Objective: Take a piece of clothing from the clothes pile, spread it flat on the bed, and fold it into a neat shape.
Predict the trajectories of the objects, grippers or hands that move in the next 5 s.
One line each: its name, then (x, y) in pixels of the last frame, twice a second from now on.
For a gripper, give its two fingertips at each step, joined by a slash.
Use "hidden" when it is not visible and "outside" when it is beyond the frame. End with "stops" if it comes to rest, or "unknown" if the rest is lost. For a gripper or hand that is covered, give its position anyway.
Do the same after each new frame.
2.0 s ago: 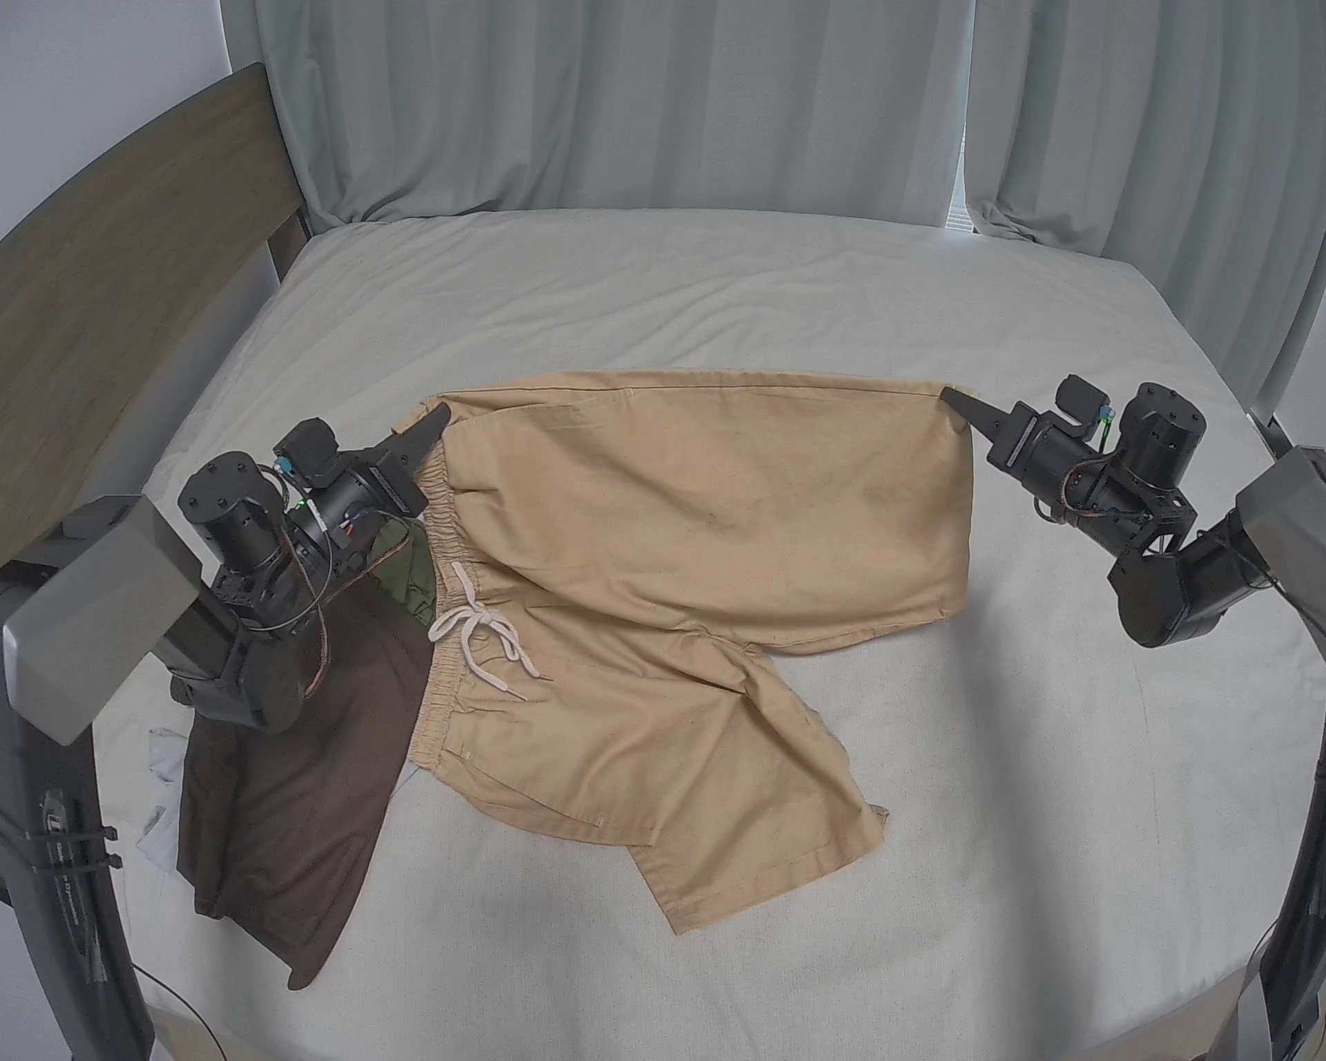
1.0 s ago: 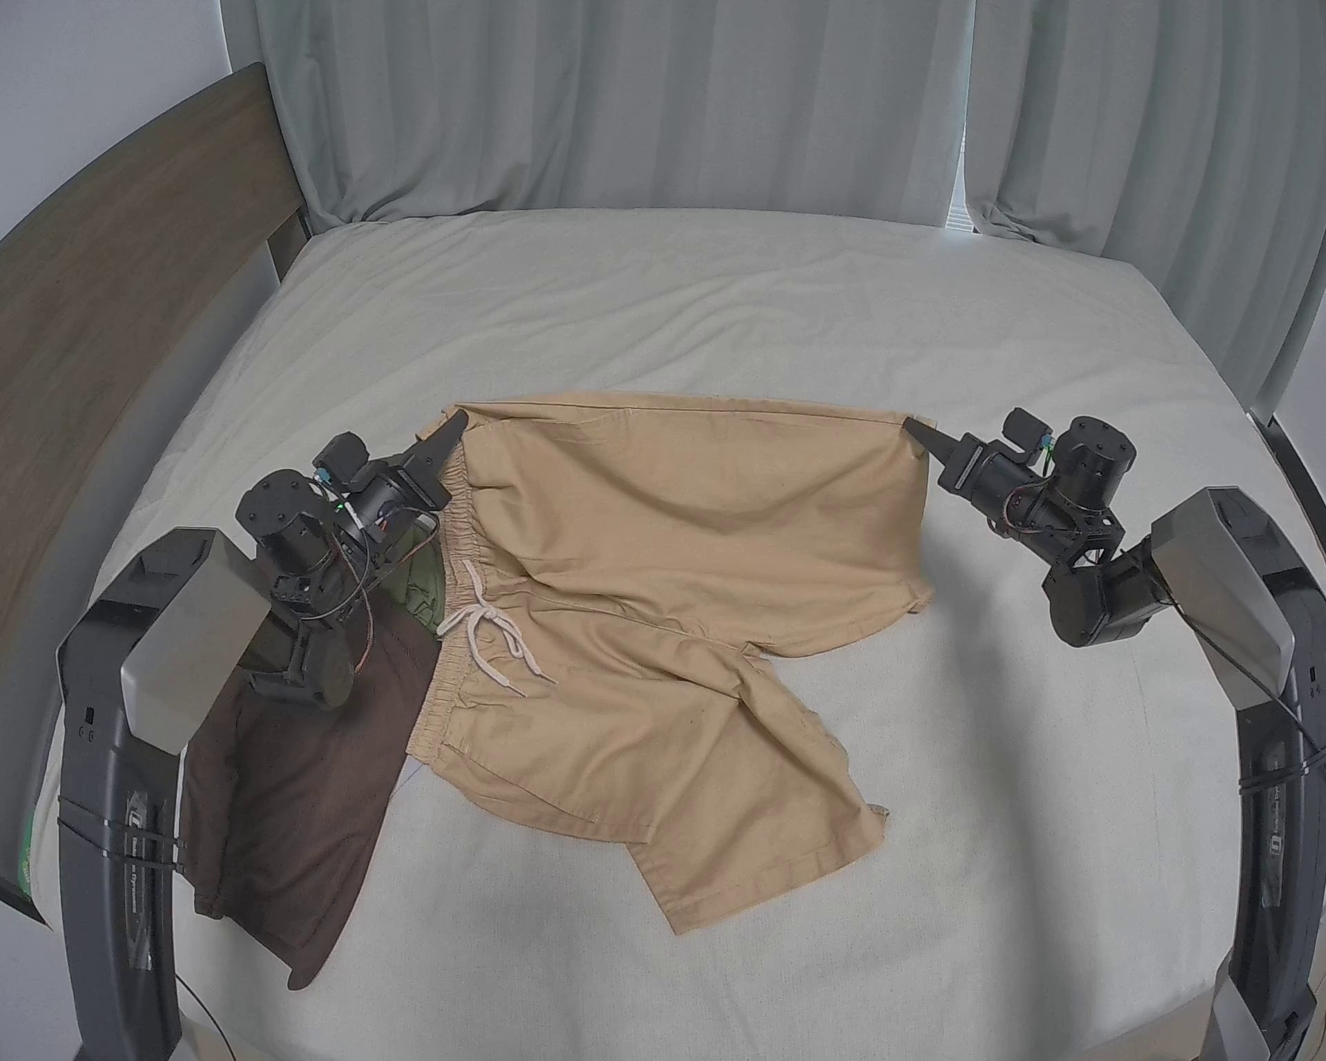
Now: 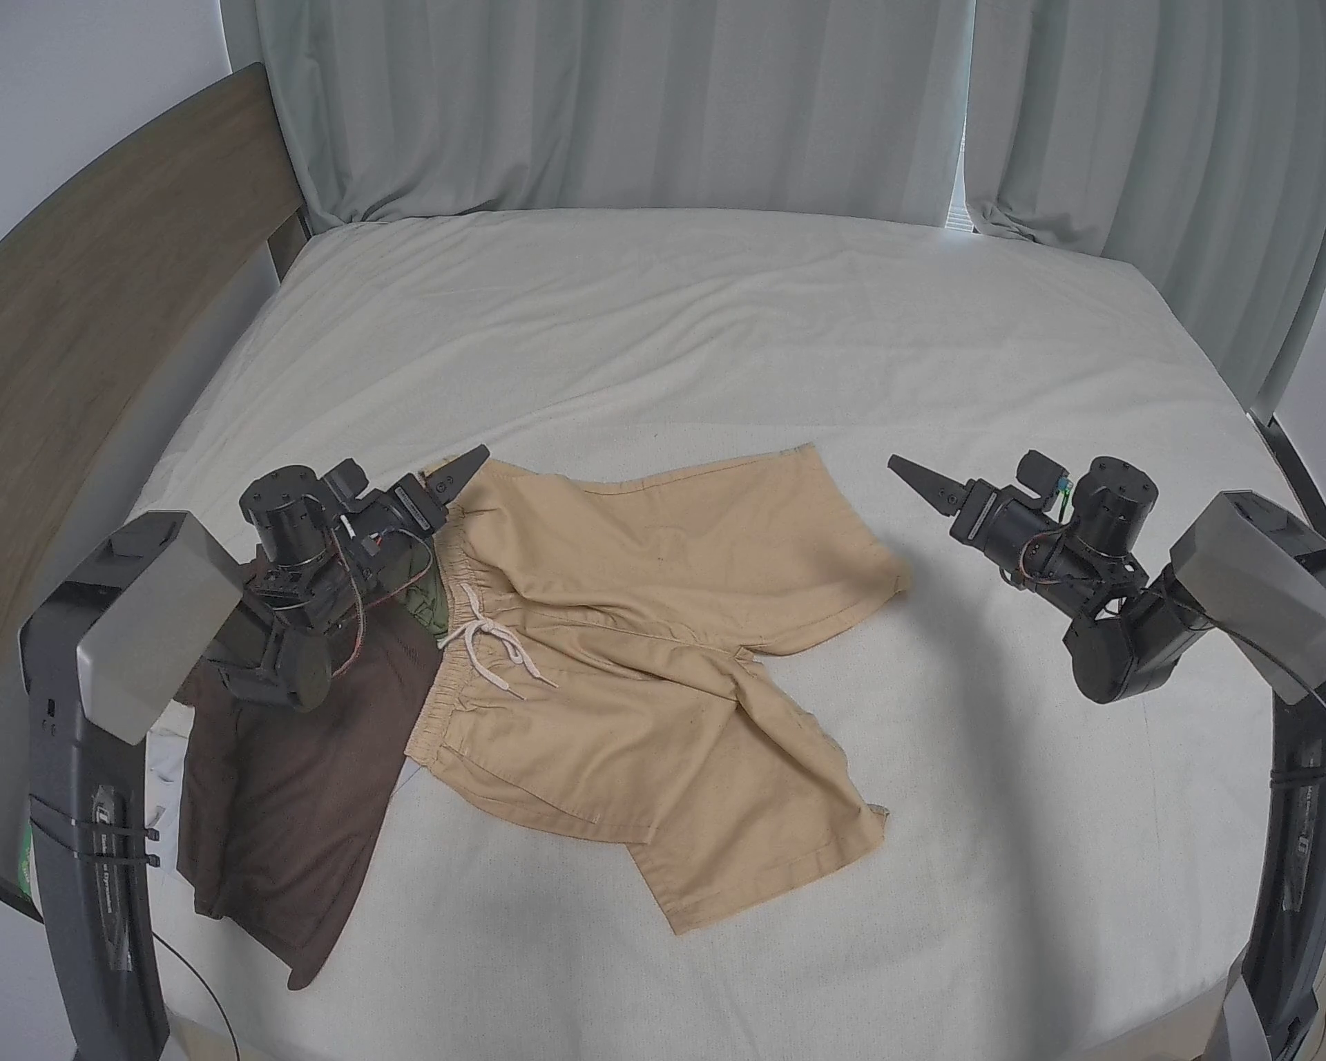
robot's left gripper: (434, 485)/(482, 451) (410, 539)/(459, 503) (385, 578)/(428, 562) (378, 607)/(427, 609) stops
robot's right gripper: (895, 457)/(937, 475) (898, 551)/(941, 565) (898, 652)/(943, 659) (890, 703)/(934, 723) (867, 763)/(912, 787) (832, 792)/(875, 825) (815, 755)/(853, 801) (839, 727)/(876, 777) (866, 767)/(874, 778) (898, 737)/(900, 740) (921, 698)/(923, 701)

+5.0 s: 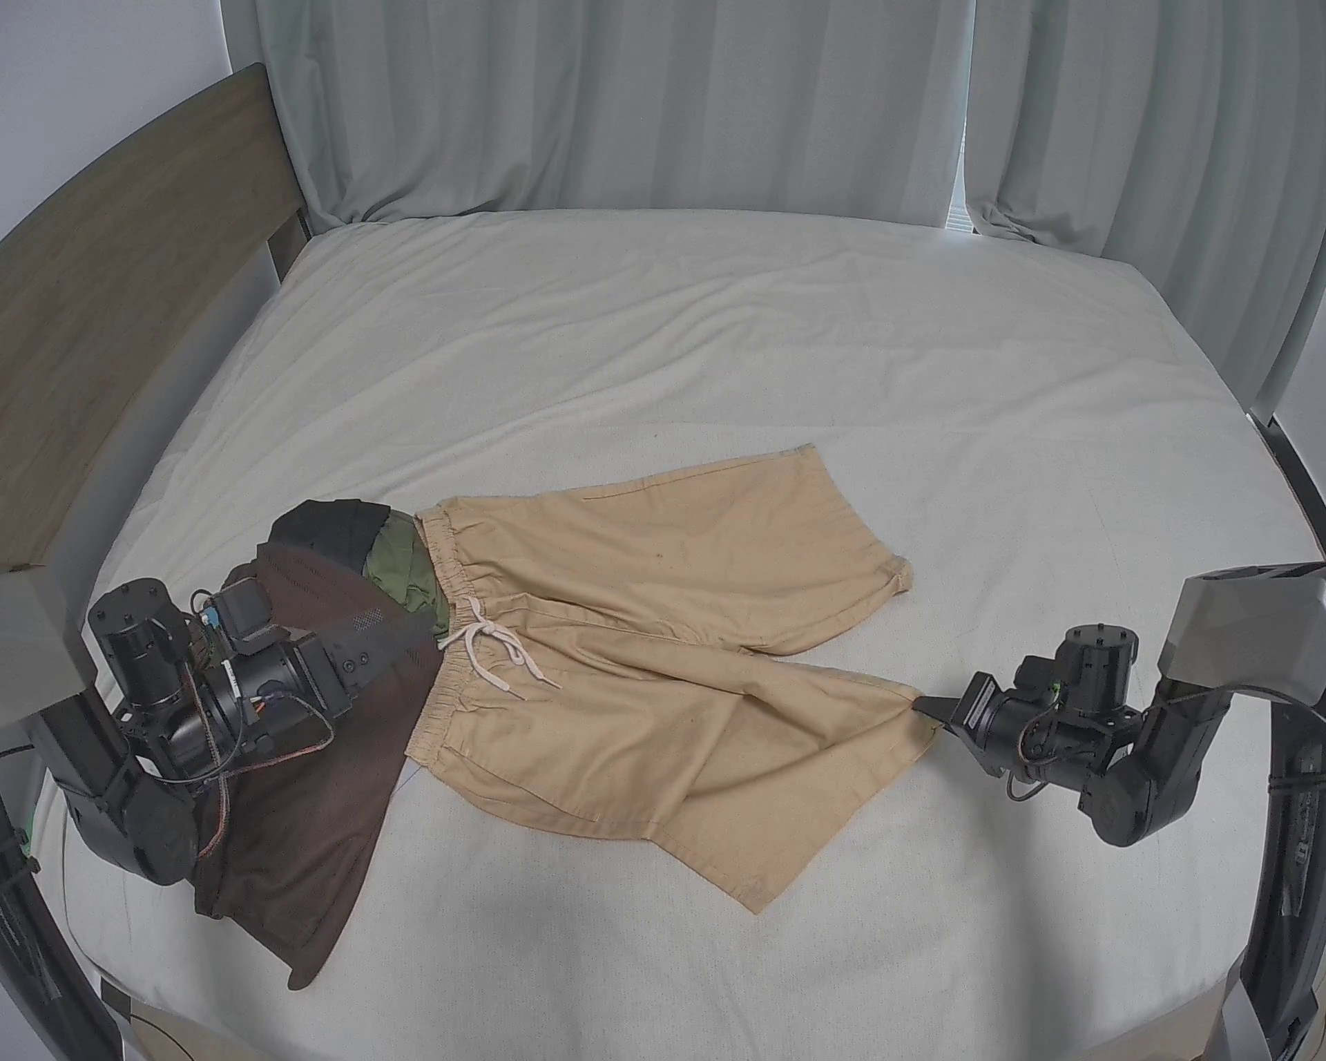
robot's left gripper: (379, 610)/(429, 613) (380, 612)/(430, 614) (382, 618)/(432, 620) (382, 618)/(432, 620) (381, 619)/(431, 621) (377, 633)/(424, 636) (377, 677)/(422, 682) (396, 740)/(444, 743) (403, 761)/(453, 761) (406, 749)/(456, 749) (415, 746)/(451, 746)
robot's right gripper: (921, 698)/(923, 701) (931, 628)/(934, 631) (915, 609)/(918, 612) (910, 600)/(913, 602) (898, 592)/(914, 604) (905, 572)/(956, 605) (908, 663)/(958, 681) (897, 700)/(948, 713) stops

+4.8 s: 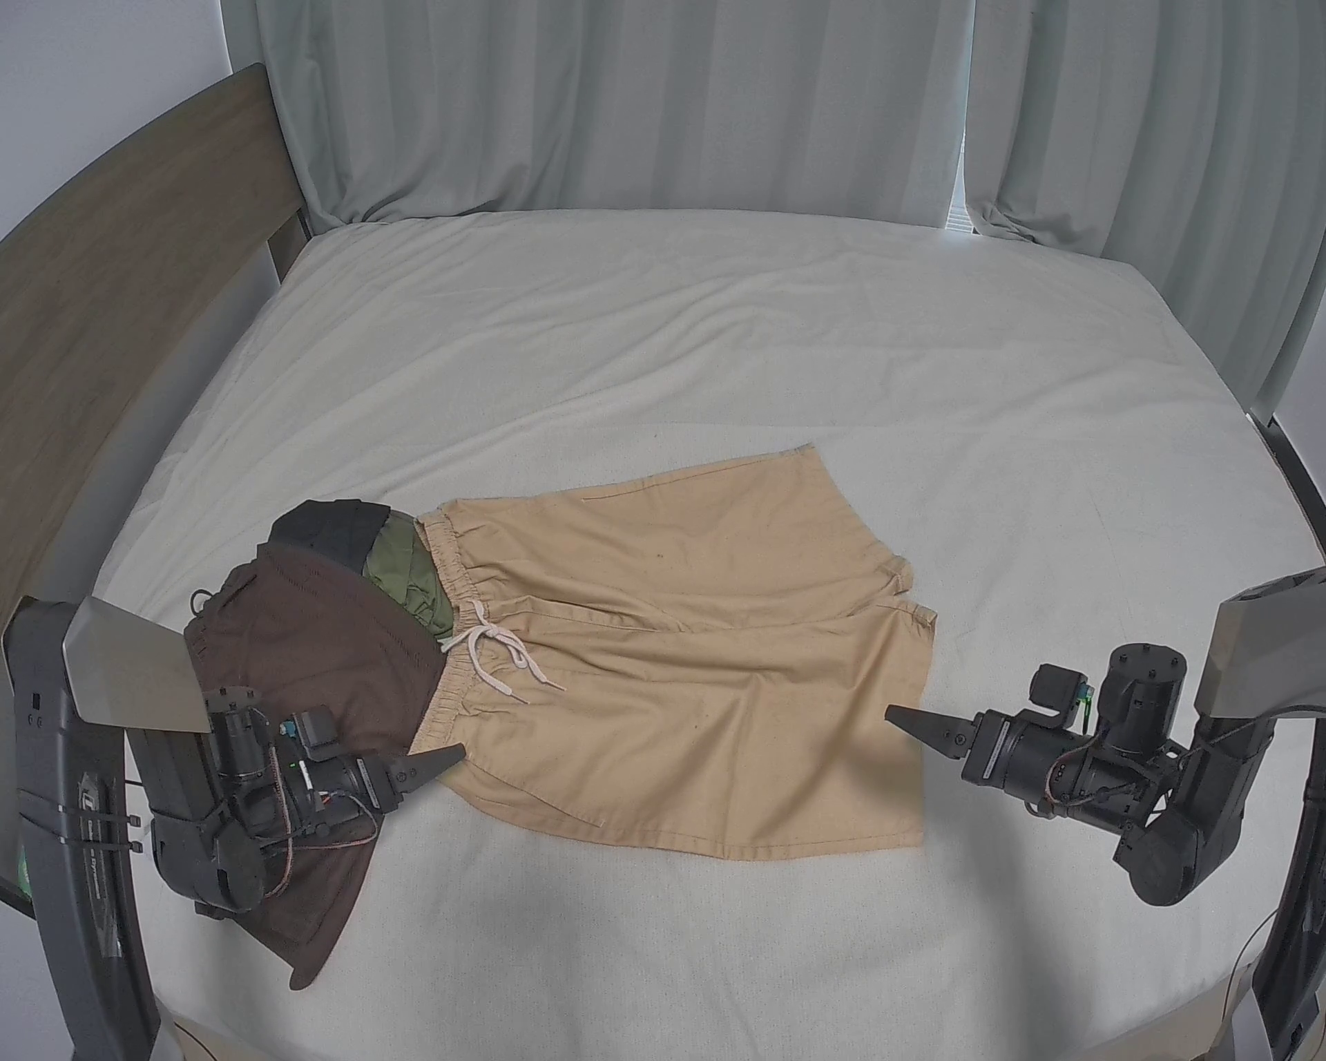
tan drawstring shorts: (682, 649) (682, 649) (682, 649) (682, 649) (682, 649) (682, 649) (682, 654) (682, 666) (682, 679) (680, 693) (676, 708)
robot's left gripper: (409, 749)/(459, 749) (431, 746)/(434, 746) (431, 746)/(435, 746) (430, 746)/(434, 746) (429, 745)/(433, 745) (429, 744)/(433, 744) (429, 744)/(433, 743) (427, 754)/(431, 754) (417, 806)/(421, 806) (411, 843)/(415, 844) (399, 879)/(404, 880)
robot's right gripper: (893, 706)/(943, 719) (897, 726)/(950, 734) (899, 791)/(951, 796) (877, 801)/(927, 815) (854, 819)/(904, 833) (859, 813)/(908, 827) (885, 818)/(888, 819) (920, 824)/(923, 824) (930, 844)/(933, 845) (937, 866)/(940, 866) (948, 883)/(951, 883)

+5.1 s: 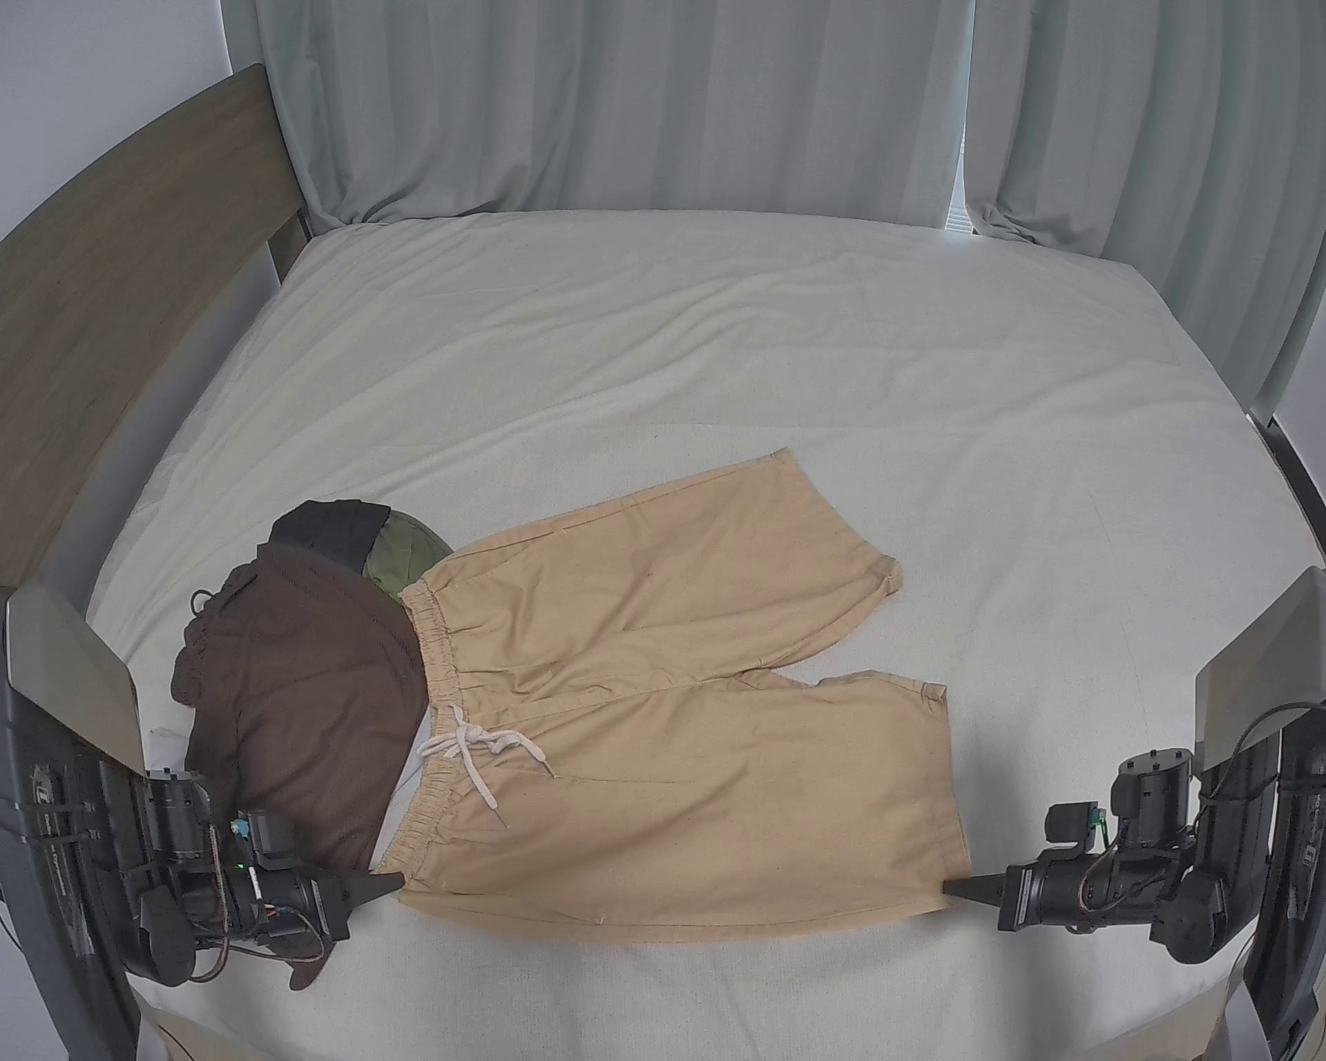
tan drawstring shorts: (675, 711) (674, 703) (672, 695) (670, 672) (668, 637) (670, 616) (674, 604) (679, 591) (677, 583) (673, 576) (671, 573)
robot's left gripper: (394, 877)/(398, 879) (395, 878)/(399, 880) (383, 853)/(387, 855) (364, 767)/(368, 768) (375, 706)/(379, 707) (387, 664)/(390, 664) (386, 657)/(390, 657) (383, 635)/(387, 634) (379, 626)/(382, 625) stops
robot's right gripper: (950, 881)/(953, 881) (950, 871)/(953, 871) (960, 836)/(963, 836) (974, 750)/(976, 749) (969, 651)/(971, 651) (971, 567)/(973, 568) (957, 511)/(959, 512) (944, 464)/(946, 466) (910, 430)/(912, 432) (882, 410)/(885, 412) (873, 402)/(875, 403)

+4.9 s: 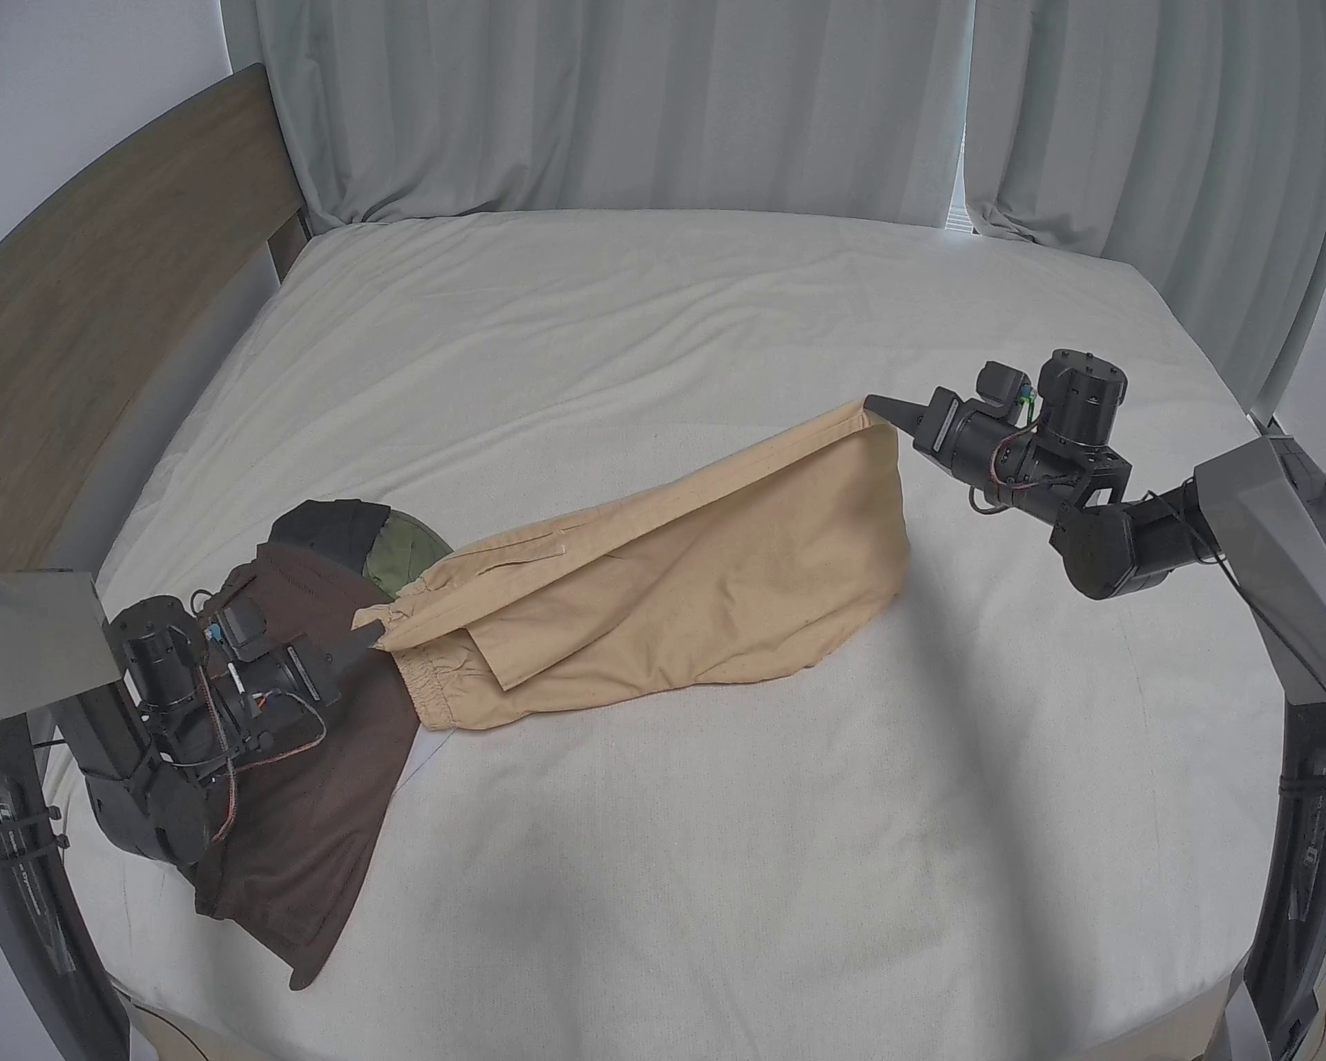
tan drawstring shorts: (671, 572) (668, 577) (661, 583) (647, 589) stops
robot's left gripper: (372, 627)/(375, 625) (381, 594)/(384, 593) (385, 592)/(388, 591) (364, 596)/(407, 580) (342, 605)/(386, 587) (331, 635)/(375, 625) (328, 644)/(378, 647) (327, 651)/(380, 659) (329, 660)/(383, 670) stops
robot's right gripper: (875, 398)/(878, 400) (865, 408)/(867, 410) (843, 431)/(845, 433) (821, 387)/(867, 415) (820, 456)/(872, 485) (807, 517)/(865, 545) (764, 554)/(830, 578) (744, 610)/(813, 629) (746, 638)/(813, 656) (748, 662)/(814, 680) (729, 635)/(792, 659)

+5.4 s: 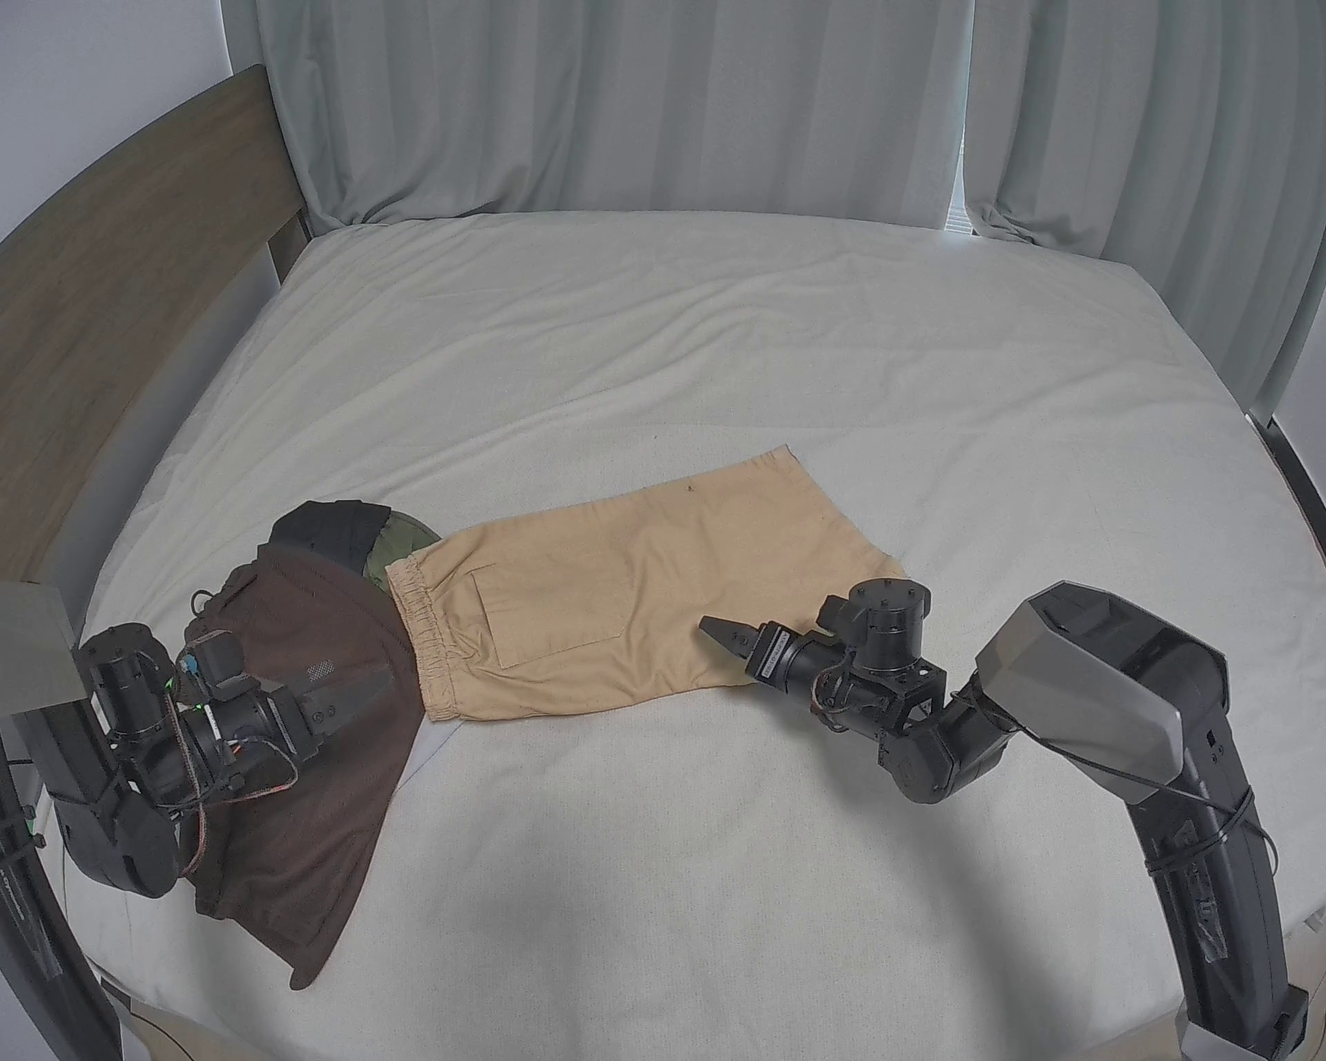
tan drawstring shorts: (644, 591) (646, 594) (652, 600) (657, 605) (657, 605) (657, 605) (663, 613) (671, 624) (706, 680) (731, 713) (731, 715)
robot's left gripper: (330, 662)/(383, 671) (332, 665)/(385, 674) (336, 670)/(388, 680) (339, 674)/(392, 683) (339, 674)/(391, 683) (339, 674)/(391, 683) (338, 673)/(390, 683) (341, 678)/(393, 687) (343, 680)/(394, 690) (344, 681)/(396, 691) (356, 694)/(406, 707)
robot's right gripper: (707, 626)/(767, 655) (739, 660)/(743, 661) (762, 687)/(766, 689) (784, 701)/(790, 703) (720, 678)/(787, 705) (685, 653)/(747, 685) (713, 679)/(718, 682) (742, 692)/(747, 694) (789, 769)/(794, 771) (827, 801)/(833, 802) (802, 801)/(837, 807)

